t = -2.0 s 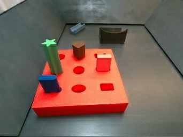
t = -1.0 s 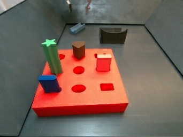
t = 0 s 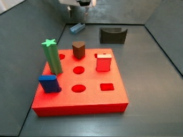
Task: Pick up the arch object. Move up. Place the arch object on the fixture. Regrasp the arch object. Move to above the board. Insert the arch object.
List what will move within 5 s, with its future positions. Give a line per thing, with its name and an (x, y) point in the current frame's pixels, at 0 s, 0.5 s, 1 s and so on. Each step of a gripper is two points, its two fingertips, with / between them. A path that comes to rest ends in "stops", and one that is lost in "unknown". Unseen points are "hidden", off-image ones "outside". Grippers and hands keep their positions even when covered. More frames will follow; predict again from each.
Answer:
light blue arch block: (77, 28) (77, 28) (77, 28) (77, 28) (76, 28) (75, 27) (75, 26) (74, 21) (73, 15) (73, 9) (71, 2)
gripper: (85, 19)/(72, 17) (84, 25)/(71, 23) (83, 28)/(70, 25) (83, 31)/(71, 28) (79, 30)/(74, 28) (79, 29)/(74, 28) (79, 28)/(73, 27) (78, 23)/(73, 21) (79, 17)/(73, 16) (78, 11)/(72, 10) (78, 3)/(71, 2)

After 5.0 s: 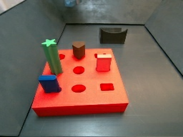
light blue arch block: (71, 2) (76, 1) (81, 0) (92, 2) (101, 3) (108, 1) (113, 2) (115, 7) (115, 18) (114, 26) (113, 30)
gripper: (78, 3)/(71, 2) outside outside (97, 3)/(88, 3) (106, 4)/(97, 5) (112, 4)/(103, 4) (118, 3)/(109, 4) (121, 6)/(112, 6) (119, 21)/(111, 21) (118, 33)/(110, 32) (124, 26)/(107, 26)

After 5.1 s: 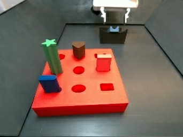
gripper: (125, 24)/(107, 24) (127, 11)/(108, 11) (132, 1)/outside (131, 2)/outside (130, 1)/outside outside outside outside (125, 5)/(106, 4) (122, 19)/(104, 19) (120, 29)/(104, 30)

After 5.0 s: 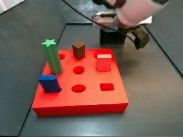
light blue arch block: (113, 31) (113, 31) (113, 29) (116, 11) (117, 0) hidden hidden hidden hidden (97, 3) (110, 17)
gripper: (120, 29)/(104, 30) (121, 30)/(105, 31) (118, 26)/(110, 27) (121, 12)/(112, 13) outside outside outside outside outside outside (118, 10)/(104, 10)

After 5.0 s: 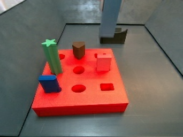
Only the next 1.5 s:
light blue arch block: (110, 17) (104, 32) (103, 39) (101, 45)
gripper: (118, 10)/(104, 10) (111, 28)/(99, 28) (109, 37)/(98, 37) (108, 42)/(97, 42)

